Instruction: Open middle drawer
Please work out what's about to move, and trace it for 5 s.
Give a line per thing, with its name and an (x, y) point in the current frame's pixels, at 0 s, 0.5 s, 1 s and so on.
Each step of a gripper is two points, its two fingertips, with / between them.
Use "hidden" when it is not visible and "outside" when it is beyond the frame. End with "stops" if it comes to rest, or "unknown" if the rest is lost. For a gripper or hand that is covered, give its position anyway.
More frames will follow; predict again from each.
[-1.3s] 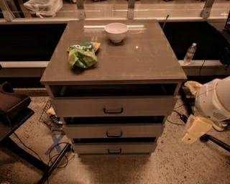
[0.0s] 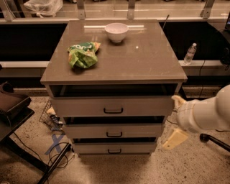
robot gripper with yellow fingers: (173, 97)/(166, 147) (166, 105)/(157, 150) (160, 114)/(148, 153) (156, 116)/(145, 155) (143, 122)/(136, 161) (137, 121)/(133, 158) (135, 118)/(132, 153) (135, 121)/(132, 143) (135, 122)/(135, 137) (135, 123)/(135, 136) (135, 125)/(135, 135)

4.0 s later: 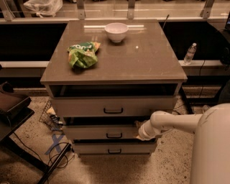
gray drawer with black handle: (114, 129) (114, 130) (114, 130) (114, 131) (114, 132) (114, 133) (114, 134) (114, 135) (114, 137) stops
robot gripper with yellow fingers: (135, 122)/(135, 137) (135, 123)/(135, 136) (135, 125)/(135, 135) (134, 127)/(134, 135) (134, 128)/(134, 135) (135, 131)/(135, 139) (135, 132)/(135, 140) (135, 134)/(135, 143) (137, 140)/(138, 148) (139, 144)/(139, 152) (139, 145)/(139, 153)

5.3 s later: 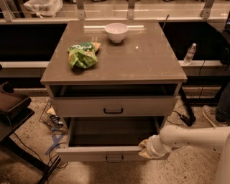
robot gripper with yellow fingers: (139, 145)/(139, 154) (139, 147)/(140, 155) (139, 147)/(140, 155) (139, 147)/(140, 155) (139, 148)/(140, 156) (141, 145)/(140, 161) (146, 136)/(143, 173) (145, 138)/(142, 171) (140, 144)/(139, 163) (144, 155)/(142, 165) (152, 174)/(151, 179)

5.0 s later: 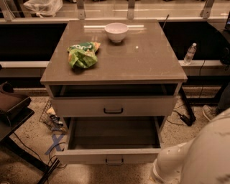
gray drawer with black handle: (114, 141) (114, 141) (114, 141) (114, 141) (114, 141) (114, 141) (114, 141) (114, 142) (114, 146) (114, 148) (115, 153)
robot gripper with yellow fingers: (152, 174)/(151, 179) (150, 164)/(149, 168) (148, 147)/(148, 152) (150, 140)/(150, 144) (147, 135)/(147, 139) (143, 135)/(142, 139) (137, 137)/(137, 141) (139, 144)/(139, 148) (140, 149)/(140, 153) (144, 155)/(144, 159) (147, 163)/(147, 167)

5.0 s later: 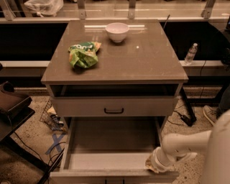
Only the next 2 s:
gray drawer with black handle: (115, 153) (114, 155) (114, 157) (114, 158) (114, 161)
robot gripper with yellow fingers: (147, 163)/(147, 167) (147, 166)/(148, 171) (147, 170)/(148, 174) (148, 165)/(148, 177) (152, 152)/(149, 183)

